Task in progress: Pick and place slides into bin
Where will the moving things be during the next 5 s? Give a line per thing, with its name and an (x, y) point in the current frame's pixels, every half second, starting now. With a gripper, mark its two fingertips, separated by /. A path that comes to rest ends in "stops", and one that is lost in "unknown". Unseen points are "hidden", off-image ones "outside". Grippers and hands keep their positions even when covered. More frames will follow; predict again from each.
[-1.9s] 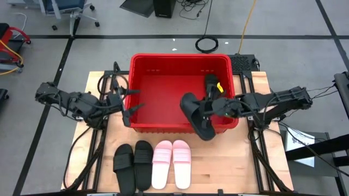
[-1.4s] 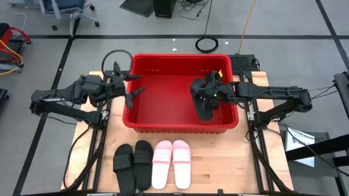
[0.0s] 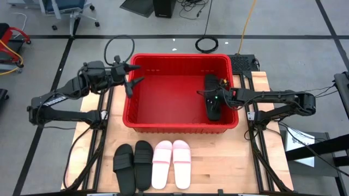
red plastic bin: (181, 93) (184, 93) (185, 93) (186, 93) stops
robot's left gripper: (141, 66)/(145, 76) (143, 68)/(146, 78) (144, 69)/(147, 78) (144, 69)/(147, 79) (144, 69)/(147, 79) (144, 70)/(147, 80) (144, 70)/(147, 80) (144, 71)/(147, 81) (144, 82)/(146, 93) (143, 91)/(143, 102) (143, 91)/(143, 102)
robot's right gripper: (210, 91)/(210, 91) (213, 95)/(213, 95) (213, 95)/(213, 95) (214, 98)/(215, 94) (214, 102)/(216, 95) (214, 103)/(217, 95) (216, 106)/(218, 97) (215, 105)/(218, 96) (207, 98)/(210, 88) (221, 84)/(228, 77) (230, 84)/(239, 79)

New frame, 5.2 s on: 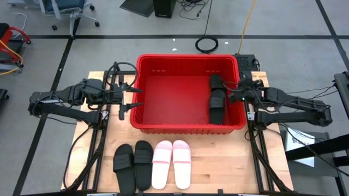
red plastic bin: (188, 93) (179, 94) stops
black slide sandal: (217, 107) (209, 108) stops
black slide sandal: (218, 92) (210, 92) stops
robot's left gripper: (143, 91)/(143, 102) (143, 91)/(143, 102) (143, 91)/(143, 102) (143, 98)/(142, 110) (138, 119)/(133, 132) (139, 151)/(131, 163) (138, 165)/(130, 179) (139, 171)/(132, 186) (138, 175)/(131, 189) (138, 177)/(129, 191) (138, 177)/(130, 192)
robot's right gripper: (232, 87)/(241, 83) (223, 88)/(230, 84) (226, 80)/(234, 75) (211, 88)/(214, 80) (220, 137)/(211, 125) (197, 161)/(193, 148) (191, 173)/(188, 160) (185, 176)/(184, 165) (182, 172)/(182, 161) (182, 160)/(183, 151) (182, 155)/(183, 151)

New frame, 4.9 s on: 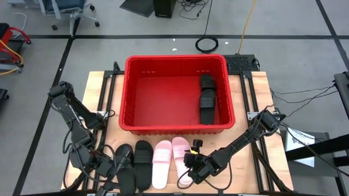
pink slide sandal: (183, 161) (182, 158) (182, 162) (186, 168) (188, 169) (188, 147) (189, 105) (187, 87) (187, 88) (190, 88) (191, 88)
robot's left gripper: (138, 177)/(130, 192) (138, 177)/(130, 192) (138, 177)/(130, 192) (138, 174)/(131, 189) (138, 158)/(134, 173) (129, 116)/(128, 131) (122, 85)/(125, 97) (122, 70)/(127, 81) (131, 67)/(136, 77) stops
robot's right gripper: (182, 156)/(183, 151) (182, 152)/(182, 152) (183, 154)/(183, 154) (185, 161)/(185, 161) (186, 160)/(186, 160) (187, 137)/(187, 137) (191, 85)/(191, 85) (188, 76)/(188, 76) (186, 77)/(186, 77) (192, 77)/(192, 77) (191, 80)/(191, 80)

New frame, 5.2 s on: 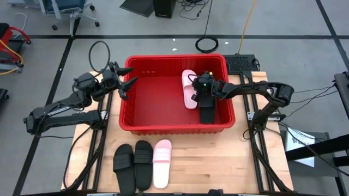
robot's left gripper: (134, 68)/(137, 76) (134, 68)/(137, 77) (134, 68)/(138, 77) (134, 68)/(138, 77) (134, 69)/(138, 77) (137, 74)/(138, 83) (139, 90)/(137, 100) (133, 119)/(126, 131) (128, 147)/(119, 159) (128, 161)/(119, 175) (135, 172)/(128, 187)
robot's right gripper: (191, 82)/(191, 82) (192, 82)/(192, 82) (193, 81)/(193, 81) (191, 84)/(193, 81) (188, 86)/(192, 80) (181, 86)/(184, 79) (180, 93)/(183, 85) (184, 121)/(184, 111) (194, 158)/(190, 147) (189, 190)/(184, 179) (182, 186)/(180, 175)

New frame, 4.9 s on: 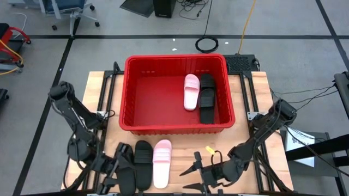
pink slide sandal: (162, 163) (162, 163) (162, 163) (162, 163) (162, 163) (162, 163) (164, 161) (164, 160) (165, 162) (171, 170) (173, 189)
robot's right gripper: (183, 188)/(180, 177) (175, 189)/(173, 179) (165, 178)/(164, 170) (164, 168)/(164, 160) (164, 169)/(162, 162) (164, 162)/(163, 155) (163, 155)/(163, 148) (163, 154)/(163, 153) (164, 154)/(164, 153) (167, 159)/(167, 159) (168, 182)/(168, 181)

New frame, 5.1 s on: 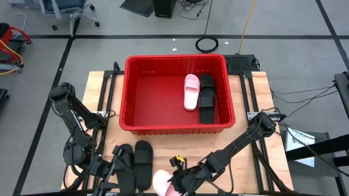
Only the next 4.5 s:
pink slide sandal: (173, 193) (178, 175) (181, 147) (184, 119) (187, 90) (189, 99) (190, 103) (191, 105) stops
robot's left gripper: (131, 173)/(125, 189) (128, 152)/(125, 168) (122, 106)/(123, 120) (122, 82)/(125, 94) (129, 66)/(133, 76) (142, 59)/(145, 69) (142, 59)/(144, 69) (142, 60)/(144, 69) stops
robot's right gripper: (167, 183)/(167, 183) (171, 164)/(171, 164) (178, 112)/(178, 112) (182, 80)/(182, 80) (187, 78)/(187, 78) (189, 88)/(189, 87) (191, 93)/(191, 93) (192, 93)/(192, 93) (192, 95)/(192, 95) (191, 99)/(192, 95)

